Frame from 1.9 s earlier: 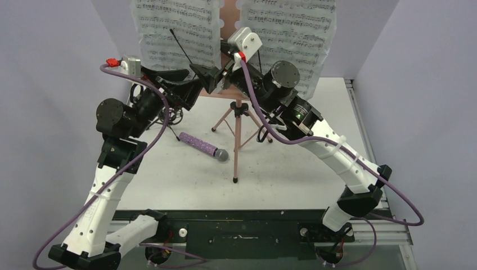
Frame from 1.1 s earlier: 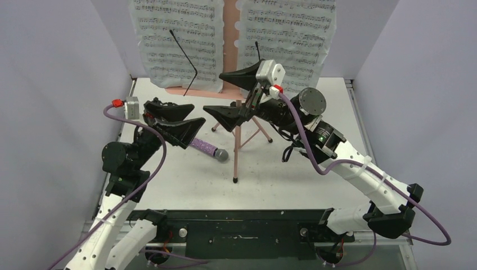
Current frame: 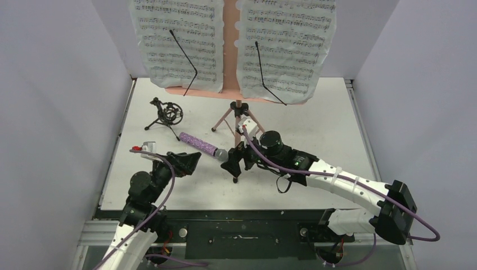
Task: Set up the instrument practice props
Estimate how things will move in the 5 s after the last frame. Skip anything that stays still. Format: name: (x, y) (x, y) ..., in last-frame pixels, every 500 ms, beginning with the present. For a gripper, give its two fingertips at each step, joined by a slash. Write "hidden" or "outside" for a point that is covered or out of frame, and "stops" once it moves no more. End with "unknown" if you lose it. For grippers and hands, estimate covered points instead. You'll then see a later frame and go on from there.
pink music stand with sheet music: (235, 73) (235, 73) (237, 70) (240, 65) stops
purple glitter microphone: (203, 147) (203, 147) (203, 147) (203, 147) hidden hidden hidden (209, 153) (206, 157) (209, 161) (224, 159)
robot's left gripper: (186, 153)/(200, 152) (191, 155)/(208, 156) (203, 137)/(220, 149) (213, 129)/(224, 150) (218, 140)/(220, 163) (222, 147)/(216, 167) (220, 152)/(216, 162) (217, 156)/(214, 165) (215, 156)/(214, 167) (220, 149)/(226, 159) (223, 140)/(230, 146)
robot's right gripper: (221, 165)/(235, 149) (227, 166)/(243, 154) (233, 164)/(251, 155) (242, 154)/(257, 149) (242, 154)/(257, 148) (243, 156)/(258, 151) (245, 157)/(260, 151) (248, 153)/(264, 148) (241, 150)/(260, 143) (238, 152)/(253, 140) (222, 173)/(232, 154)

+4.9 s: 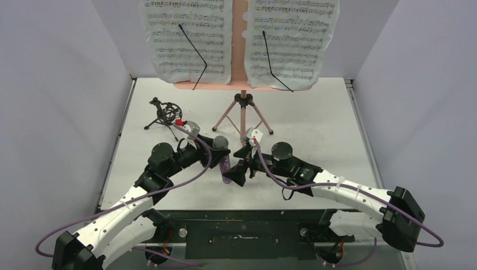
purple glitter microphone: (224, 159) (225, 159) (228, 158) (231, 156) (233, 155) stops
black shock-mount microphone tripod: (166, 116) (166, 116) (166, 116) (166, 116) (166, 116) (166, 116) (166, 115) (169, 119) (182, 130) (198, 147) (208, 156)
robot's left gripper: (223, 142)/(229, 149) (227, 138)/(232, 143) (222, 133)/(233, 142) (195, 128)/(206, 125) (162, 137)/(171, 122) (164, 131)/(168, 115) (165, 119)/(167, 110) (167, 119)/(168, 113) (179, 133)/(182, 128) (198, 151)/(202, 147) (203, 163)/(207, 159)
robot's right gripper: (224, 172)/(233, 154) (218, 167)/(226, 151) (220, 161)/(224, 153) (224, 156)/(230, 149) (225, 156)/(231, 148) stops

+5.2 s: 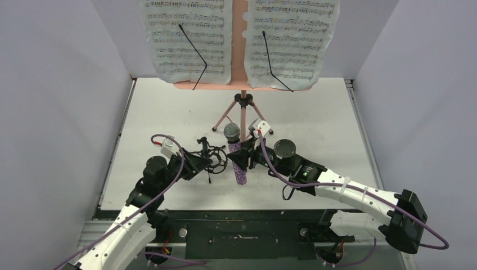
purple glitter microphone: (236, 153) (233, 153) (229, 154) (224, 154) (222, 154) (217, 148) (214, 147) (217, 152) (218, 156) stops
robot's left gripper: (208, 164)/(211, 161) (194, 162)/(210, 155) (198, 135)/(211, 143) (221, 127)/(226, 140) (227, 133)/(231, 140) (220, 130)/(225, 141) (221, 129)/(225, 147) (229, 141)/(229, 159) (231, 147)/(230, 165) stops
robot's right gripper: (228, 153)/(235, 146) (228, 151)/(234, 143) (224, 153)/(229, 145) (216, 158)/(219, 148) (216, 160)/(219, 151) (217, 156)/(228, 136) (236, 146)/(250, 127) stops

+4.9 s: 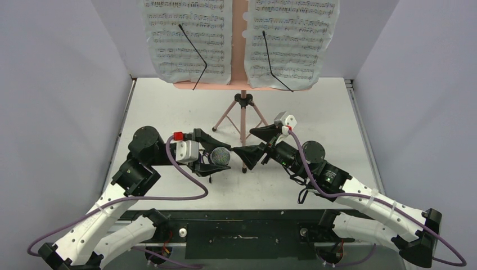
purple glitter microphone: (220, 157) (220, 158) (221, 159) (219, 150) (217, 144) (215, 144) (215, 143) (211, 141) stops
black shock-mount microphone tripod: (213, 159) (213, 159) (213, 159) (212, 152) (210, 148) stops
robot's left gripper: (231, 148)/(231, 165) (230, 150)/(231, 166) (230, 150)/(231, 166) (229, 142)/(232, 158) (223, 132)/(227, 146) (222, 135)/(225, 149) (220, 135)/(225, 148) (215, 128)/(224, 146) (210, 116)/(223, 137) (173, 107)/(189, 109) (144, 143)/(161, 130)
robot's right gripper: (234, 147)/(249, 130) (234, 147)/(249, 130) (234, 148)/(250, 130) (234, 148)/(250, 130) (234, 148)/(250, 131) (234, 148)/(250, 131) (233, 149)/(248, 132) (233, 149)/(248, 132) (235, 144)/(252, 128) (262, 122)/(280, 116) (301, 133)/(322, 139)

